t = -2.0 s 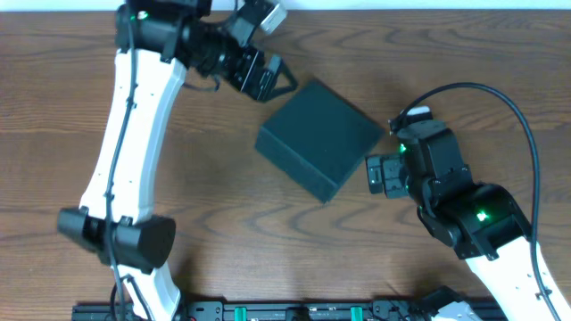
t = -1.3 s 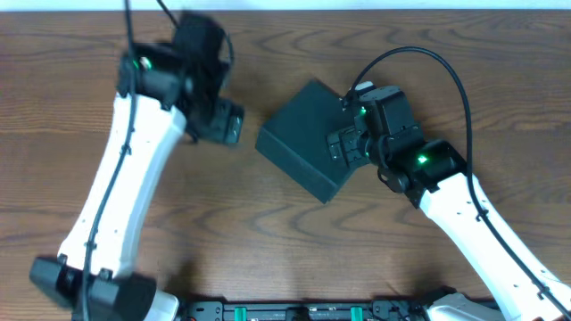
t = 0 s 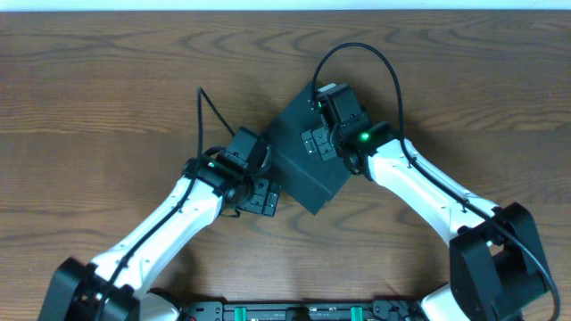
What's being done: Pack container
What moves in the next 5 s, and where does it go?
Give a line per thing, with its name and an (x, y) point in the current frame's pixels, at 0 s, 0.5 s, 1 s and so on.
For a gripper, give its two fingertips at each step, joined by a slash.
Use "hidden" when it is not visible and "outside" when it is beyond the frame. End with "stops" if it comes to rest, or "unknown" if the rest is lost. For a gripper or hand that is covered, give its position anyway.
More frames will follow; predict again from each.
dark green box: (318, 145) (319, 143) (320, 140) (320, 139) (320, 139) (320, 139) (320, 139) (321, 138) (318, 137) (309, 138) (299, 138)
robot's left gripper: (234, 191)/(273, 202) (242, 177)/(279, 186) (251, 161)/(288, 171) (253, 168)/(290, 178) (221, 118)/(264, 126) (217, 96)/(255, 99) (218, 105)/(256, 108) (226, 123)/(263, 127) (227, 145)/(266, 145) (231, 147)/(271, 147) (188, 135)/(229, 129)
robot's right gripper: (310, 139)/(349, 122) (311, 139)/(349, 122) (310, 139)/(349, 122) (311, 138)/(351, 121) (358, 155)/(408, 149) (373, 162)/(417, 168) (382, 155)/(424, 164) (379, 143)/(419, 153) (381, 132)/(421, 143) (345, 135)/(384, 139) (343, 135)/(382, 139)

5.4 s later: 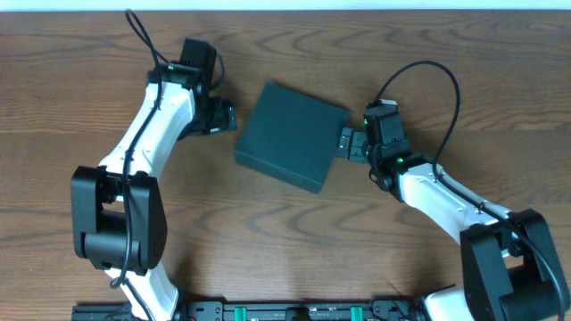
robot's left gripper: (185, 132)/(225, 126) (196, 151)/(234, 145) (203, 171)/(242, 164) (198, 172)/(236, 165) (192, 170)/(231, 164) (173, 154)/(219, 151) (143, 194)/(195, 194) (142, 206)/(194, 205) stops
robot's right gripper: (343, 135)/(382, 139) (345, 133)/(384, 138) (348, 126)/(388, 132) (341, 127)/(381, 132) (337, 129)/(377, 134) (360, 135)/(407, 135) (412, 200)/(466, 194) (410, 217)/(463, 211) (408, 216)/(461, 209) (399, 233)/(448, 224) (390, 238)/(435, 230)

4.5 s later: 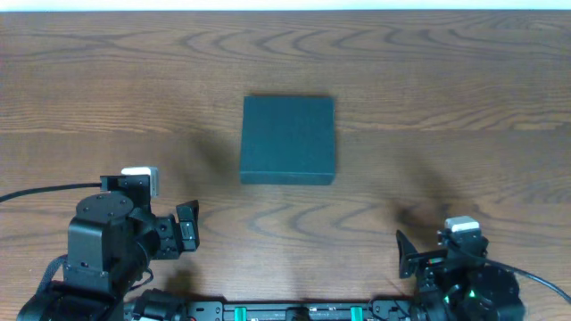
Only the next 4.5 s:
robot's left gripper: (142, 206)/(194, 205) (142, 206)/(194, 205) (142, 206)/(194, 205) (142, 206)/(194, 205) (140, 194)/(192, 199) (153, 224)/(199, 225) (148, 243)/(192, 240) stops
robot's right gripper: (399, 233)/(448, 224) (390, 238)/(435, 230) stops

